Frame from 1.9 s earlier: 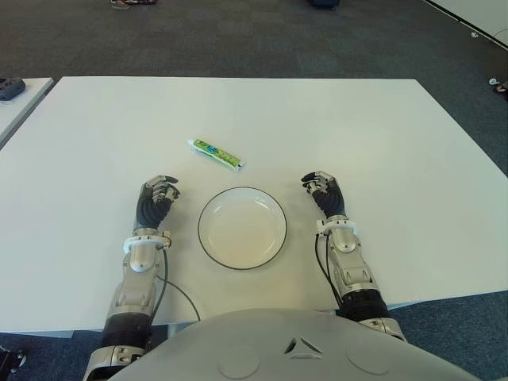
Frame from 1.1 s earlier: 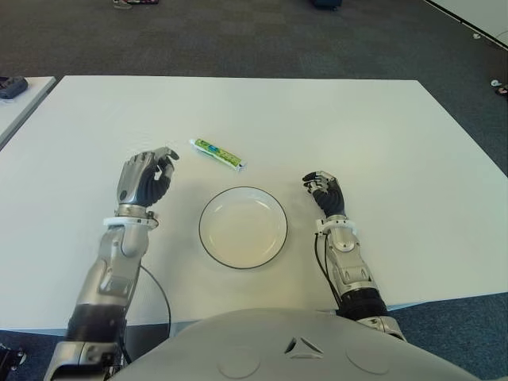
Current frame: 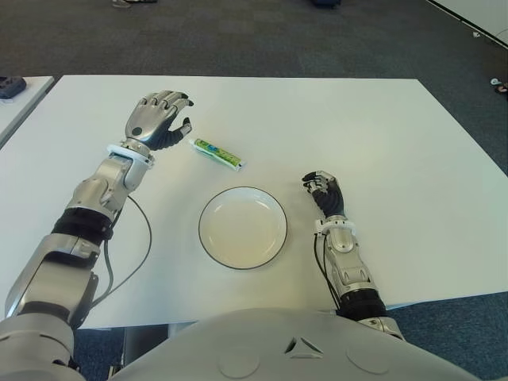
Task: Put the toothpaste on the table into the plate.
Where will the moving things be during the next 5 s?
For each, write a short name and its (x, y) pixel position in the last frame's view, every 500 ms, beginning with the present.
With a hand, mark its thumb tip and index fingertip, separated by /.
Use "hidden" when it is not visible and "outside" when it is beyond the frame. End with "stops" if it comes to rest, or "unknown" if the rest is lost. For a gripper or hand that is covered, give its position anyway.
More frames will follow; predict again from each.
left robot hand: (187, 118)/(193, 104) (199, 122)/(206, 98) (208, 142)/(215, 118) (211, 163)/(223, 141) (213, 172)/(226, 153) (217, 174)/(229, 156) (217, 169)/(226, 152) (214, 167)/(224, 149) (212, 155)/(220, 134) (214, 141)/(217, 120) (214, 131)/(214, 113)

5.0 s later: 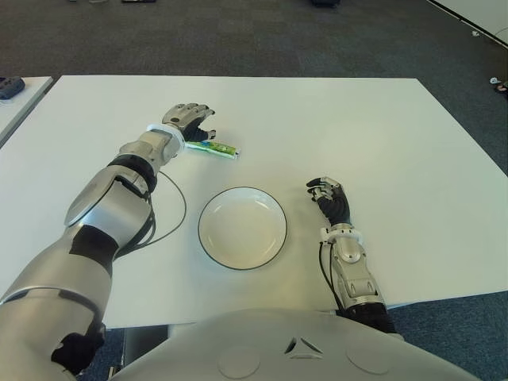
green and white toothpaste tube: (213, 148) (213, 148) (214, 148) (213, 150) (212, 152) (212, 159) (210, 165) (207, 170) (207, 170) (210, 169) (212, 168)
left robot hand: (214, 131)/(214, 113) (213, 142)/(213, 125) (212, 152)/(212, 136) (214, 161)/(215, 146) (214, 163)/(216, 148) (208, 169)/(214, 154) (204, 175)/(212, 159) (202, 179)/(212, 162) (203, 180)/(214, 163) (206, 178)/(217, 162) (209, 175)/(220, 161)
right robot hand: (313, 190)/(306, 185) (313, 190)/(307, 185) (314, 190)/(307, 185) (314, 190)/(307, 186) (314, 191)/(308, 186) (315, 190)/(308, 185) (315, 189)/(309, 185) (316, 187)/(309, 183) (319, 186)/(311, 182) (321, 185)/(313, 182) (323, 185)/(315, 182)

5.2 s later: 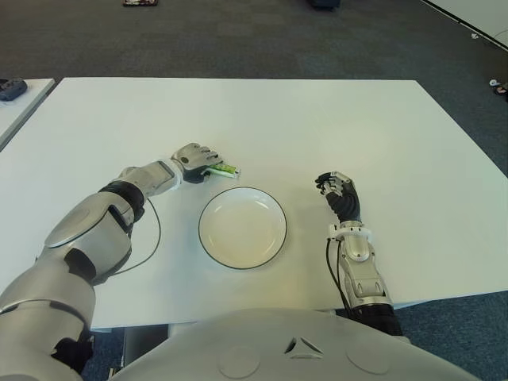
green and white toothpaste tube: (213, 167) (209, 166) (207, 166) (206, 165) (203, 154) (205, 138) (218, 128) (233, 141) (250, 175) (249, 211) (246, 222)
left robot hand: (210, 174)/(221, 161) (207, 172)/(219, 164) (206, 171)/(218, 164) (207, 170)/(218, 163) (206, 158)/(215, 149) (210, 141)/(218, 129) (224, 133)/(236, 118) (240, 146)/(256, 133) (255, 180)/(277, 174) (256, 214)/(275, 213) (254, 223)/(268, 221)

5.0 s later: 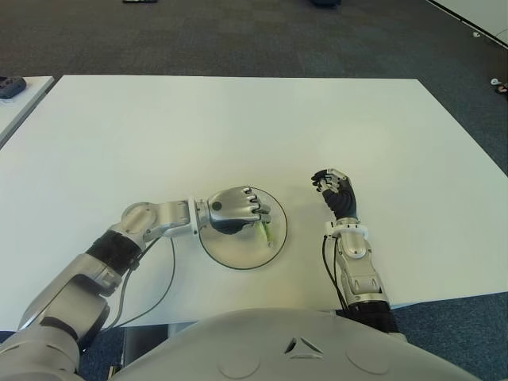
left robot hand: (254, 223)/(268, 221) (252, 219)/(267, 217) (251, 216)/(266, 214) (249, 216)/(268, 210) (244, 226)/(277, 205) (245, 224)/(277, 192) (246, 198)/(267, 158) (238, 178)/(246, 136) (219, 168)/(209, 134) (202, 164)/(185, 141) (194, 171)/(182, 156)

